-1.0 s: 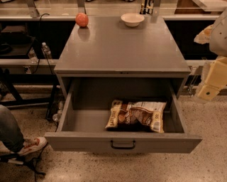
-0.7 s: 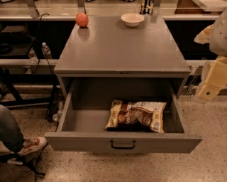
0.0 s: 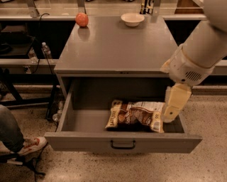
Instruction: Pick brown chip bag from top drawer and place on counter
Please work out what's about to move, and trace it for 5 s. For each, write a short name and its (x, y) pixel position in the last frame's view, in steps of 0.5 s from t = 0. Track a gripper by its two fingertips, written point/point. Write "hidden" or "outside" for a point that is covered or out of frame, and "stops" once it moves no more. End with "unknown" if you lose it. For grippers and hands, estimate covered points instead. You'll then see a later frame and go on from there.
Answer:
robot gripper: (166, 120)/(162, 70) (138, 124)/(142, 80) (129, 125)/(135, 84) (130, 123)/(136, 85) (133, 121)/(138, 86) (135, 120)/(140, 88) (138, 121)/(141, 91) (137, 126)/(140, 97) (137, 127)/(140, 103) (139, 124)/(142, 113) (143, 113)/(146, 108)

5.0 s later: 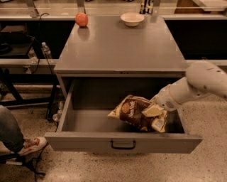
brown chip bag: (140, 113) (144, 102) (148, 95) (146, 78) (145, 58) (136, 46) (130, 40) (127, 38) (129, 39) (130, 44) (131, 44)
robot gripper: (143, 113)/(146, 108) (149, 102)/(152, 97) (154, 95)/(156, 90) (153, 79)/(156, 73) (151, 59)/(155, 53) (142, 47)/(146, 42) (135, 41)/(139, 36) (132, 39)/(135, 34) (133, 39)/(137, 34) (136, 47)/(147, 24) (146, 48)/(161, 20)

